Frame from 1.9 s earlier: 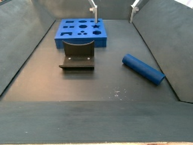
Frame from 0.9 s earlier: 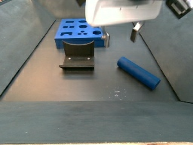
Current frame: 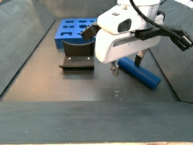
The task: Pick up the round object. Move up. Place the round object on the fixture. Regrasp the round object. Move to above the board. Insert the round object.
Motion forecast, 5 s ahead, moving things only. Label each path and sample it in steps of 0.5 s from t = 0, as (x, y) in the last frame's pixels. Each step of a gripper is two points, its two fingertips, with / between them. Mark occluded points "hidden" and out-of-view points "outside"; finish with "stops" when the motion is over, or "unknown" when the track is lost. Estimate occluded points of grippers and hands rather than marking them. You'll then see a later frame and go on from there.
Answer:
blue cylinder: (139, 73) (145, 71) (144, 71) (144, 70) (144, 68) (146, 62) (149, 55) (153, 46) (158, 34) (160, 21) (148, 19)
gripper: (117, 74)/(135, 66) (131, 78)/(148, 69) (138, 79)/(145, 75) (137, 77)/(144, 74) (139, 75)/(146, 72) (141, 69)/(148, 65) (144, 61)/(152, 57) (146, 52)/(154, 49) (151, 39)/(160, 36) (153, 27)/(163, 25) (137, 25)/(149, 25)

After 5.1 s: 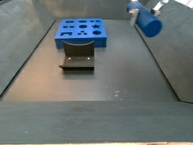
blue cylinder: (144, 19) (130, 18) (116, 17) (105, 14) (94, 12) (86, 14) (82, 23) (79, 32) (78, 41) (78, 45) (78, 45)
gripper: (134, 25)/(146, 25) (120, 24)/(133, 25) (106, 21)/(118, 22) (95, 16)/(107, 17) (86, 14)/(98, 14) (77, 13)/(88, 13) (73, 20)/(84, 20) (73, 40)/(83, 39) (73, 50)/(83, 50) (65, 44)/(87, 43) (62, 27)/(87, 26)

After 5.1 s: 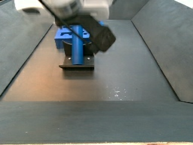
gripper: (62, 25)/(87, 24) outside outside outside outside outside outside outside (64, 10)/(89, 8) (66, 27)/(89, 26) (73, 36)/(83, 36)

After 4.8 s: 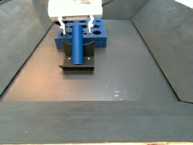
blue cylinder: (78, 45) (77, 36) (75, 20) (74, 4) (72, 0) hidden hidden hidden hidden hidden (90, 2)
gripper: (68, 35)/(89, 34) (72, 27)/(82, 27) (71, 9)/(81, 9) outside outside outside outside outside outside outside outside

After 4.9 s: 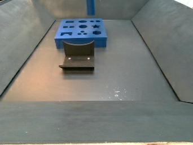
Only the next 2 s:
blue cylinder: (90, 2) (86, 4) (81, 7) (80, 9) (82, 11)
gripper: outside outside outside outside (77, 7)/(85, 8)

